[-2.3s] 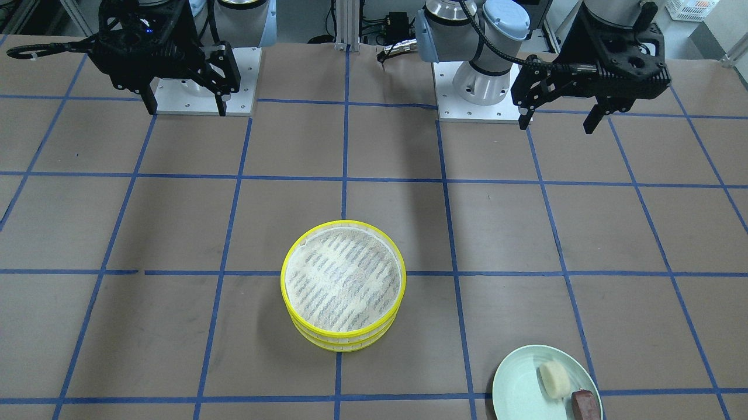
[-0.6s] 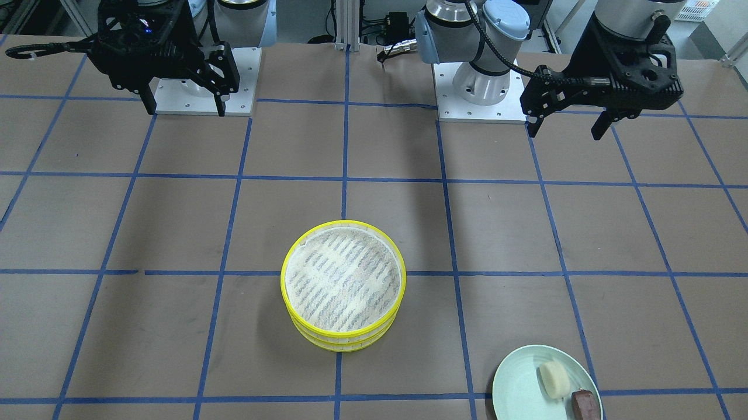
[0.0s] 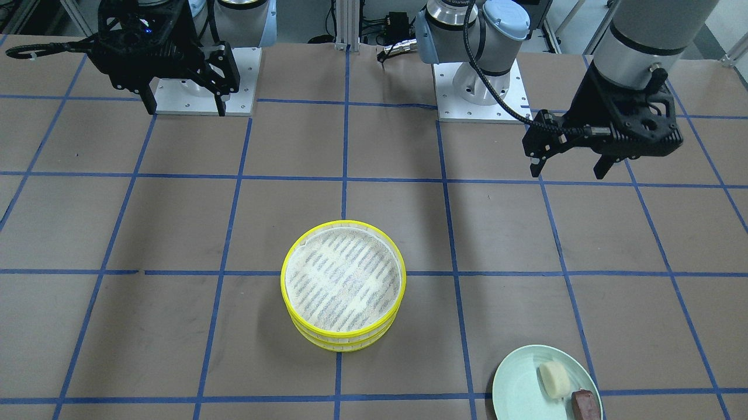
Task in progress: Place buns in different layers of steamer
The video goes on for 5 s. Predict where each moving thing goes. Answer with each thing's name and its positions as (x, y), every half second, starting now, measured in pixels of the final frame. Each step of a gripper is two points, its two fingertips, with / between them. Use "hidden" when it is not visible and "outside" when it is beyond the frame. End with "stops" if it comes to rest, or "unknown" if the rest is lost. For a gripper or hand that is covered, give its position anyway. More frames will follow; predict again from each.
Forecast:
yellow-rimmed steamer layer: (344, 282) (344, 282) (344, 282) (344, 282) (344, 282) (344, 282) (344, 282) (343, 281) (342, 279) (304, 253) (256, 219)
white bun: (553, 378) (553, 378) (553, 378) (553, 378) (554, 378) (556, 378) (559, 378) (565, 373) (575, 361) (542, 349) (496, 337)
robot's left gripper: (592, 176)/(534, 175) (598, 243)/(541, 243) (609, 305)/(557, 308) (598, 353)/(552, 356) (589, 372)/(546, 376) (573, 381)/(533, 384) (557, 383)/(537, 384) (565, 382)/(556, 382) (574, 359)/(568, 359) (574, 337)/(569, 337) (521, 329)/(515, 330)
robot's right gripper: (221, 115)/(158, 113) (221, 116)/(158, 114) (221, 118)/(158, 116) (224, 128)/(162, 126) (243, 192)/(184, 191) (287, 253)/(235, 251) (302, 265)/(256, 262) (299, 271)/(263, 267) (282, 269)/(277, 269) (266, 248)/(262, 248) (200, 211)/(195, 211)

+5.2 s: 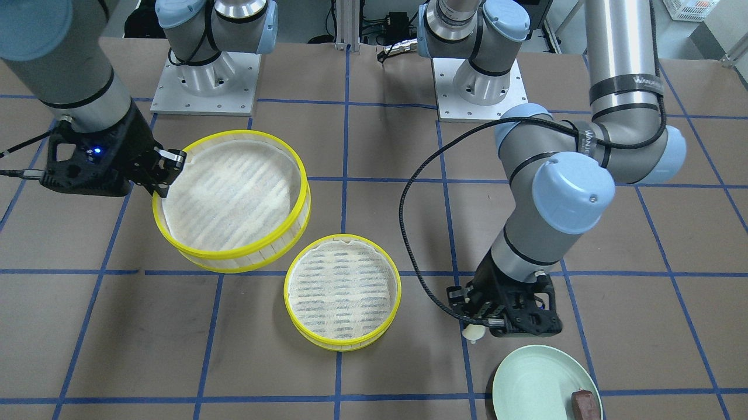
yellow-rimmed steamer layer: (231, 202) (216, 190) (215, 187) (216, 187) (217, 186) (237, 201) (281, 235) (324, 268) (332, 278) (338, 282) (340, 282)
white bun: (473, 331) (380, 298) hidden hidden hidden hidden hidden hidden hidden hidden hidden
robot's left gripper: (471, 324)/(466, 324) (383, 302)/(378, 301) (344, 272)/(333, 269) (360, 269)/(321, 258) (367, 272)/(321, 259) (409, 286)/(361, 277) (514, 307)/(463, 303) (588, 324)/(534, 321) (608, 355)/(554, 353) (615, 378)/(563, 376) (618, 398)/(566, 397)
robot's right gripper: (165, 192)/(160, 192) (147, 180)/(141, 180) (148, 179)/(143, 179) (149, 179)/(144, 179) (149, 179)/(144, 179) (150, 177)/(145, 177) (189, 202)/(184, 201) (263, 251)/(258, 250) (274, 265)/(270, 264) (280, 267)/(276, 266) (284, 266)/(280, 265)

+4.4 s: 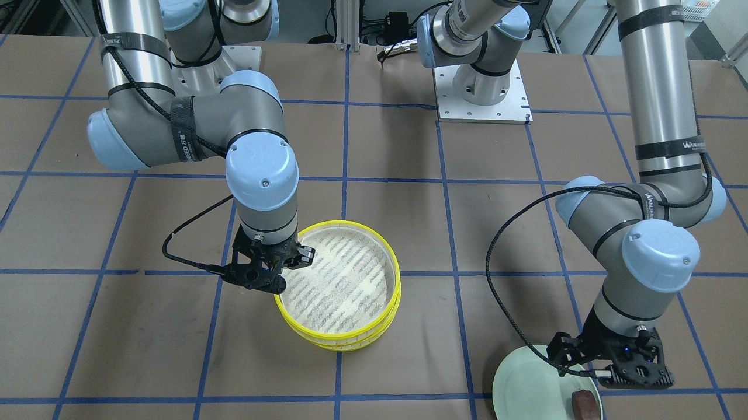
yellow-rimmed steamer layer: (338, 282) (340, 282) (342, 281) (344, 280) (347, 279) (349, 278) (355, 273) stops
brown bun: (584, 406) (584, 406) (584, 406) (587, 408) (591, 410) (596, 413) (586, 399) (557, 380) (523, 358) (484, 334) (440, 308)
robot's left gripper: (614, 373)/(562, 372) (618, 395)/(566, 394) (617, 406)/(565, 404) (609, 413)/(561, 412) (598, 416)/(573, 415) (601, 415)/(591, 415) (586, 397)/(581, 397) (557, 379)/(551, 379) (521, 357)/(515, 357) (501, 331)/(495, 331) (432, 285)/(426, 285)
robot's right gripper: (279, 267)/(275, 266) (283, 266)/(279, 265) (284, 265)/(280, 264) (290, 265)/(275, 262) (299, 265)/(269, 259) (290, 261)/(286, 261) (298, 258)/(294, 258) (297, 256)/(293, 256) (308, 254)/(278, 249) (280, 207)/(228, 198) (246, 146)/(189, 135)

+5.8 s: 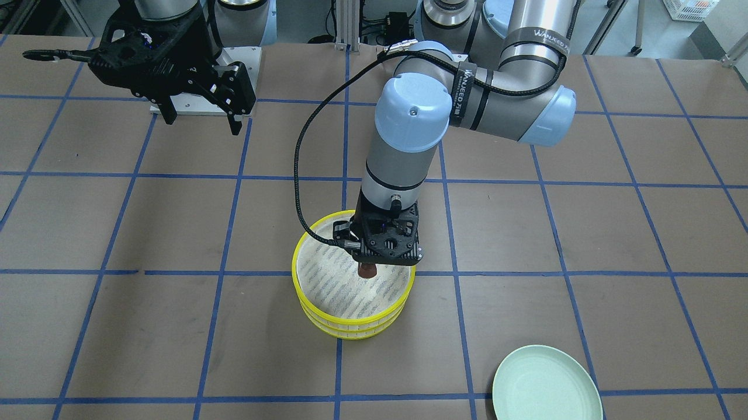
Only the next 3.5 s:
robot's left gripper: (369, 265)/(364, 264) (364, 257)/(340, 255) (377, 248)/(326, 243) (407, 245)/(355, 243) (473, 221)/(418, 220) (537, 194)/(481, 194) (558, 186)/(502, 187) (570, 176)/(514, 181)

